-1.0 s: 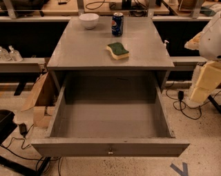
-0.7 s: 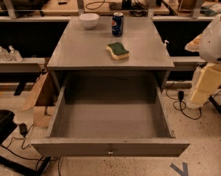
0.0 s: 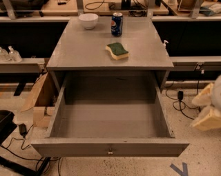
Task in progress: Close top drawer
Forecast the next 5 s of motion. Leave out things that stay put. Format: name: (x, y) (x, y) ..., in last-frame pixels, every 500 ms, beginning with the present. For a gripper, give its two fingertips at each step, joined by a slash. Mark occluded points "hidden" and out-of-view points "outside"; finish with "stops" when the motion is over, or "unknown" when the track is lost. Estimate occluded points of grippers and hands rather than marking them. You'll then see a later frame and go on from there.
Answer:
grey top drawer: (110, 113) (110, 113) (110, 113) (110, 113) (110, 113) (110, 113) (110, 113) (110, 109) (111, 100) (110, 99) (110, 91)
robot gripper with yellow fingers: (192, 102)/(192, 125) (192, 136)/(193, 142) (189, 150)/(190, 158) (177, 158)/(178, 165) (166, 167)/(166, 172) (149, 166)/(150, 171) (139, 159)/(141, 165) (138, 153)/(140, 158) (137, 144)/(138, 147) (135, 136)/(135, 139) (135, 129)/(135, 132)

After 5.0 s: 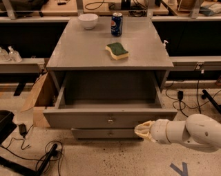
grey top drawer: (110, 91) (111, 89) (111, 87) (111, 84) (111, 80) (111, 77) (112, 73) (111, 72) stops
robot gripper with yellow fingers: (135, 129)/(135, 132) (131, 119)/(132, 121) (130, 117)/(131, 120) (129, 114)/(130, 117) (129, 110)/(129, 113) (129, 106)/(129, 108) (128, 102)/(129, 104) (128, 102)/(129, 105) (128, 103)/(129, 105) (137, 103)/(138, 106) (151, 91)/(152, 94)

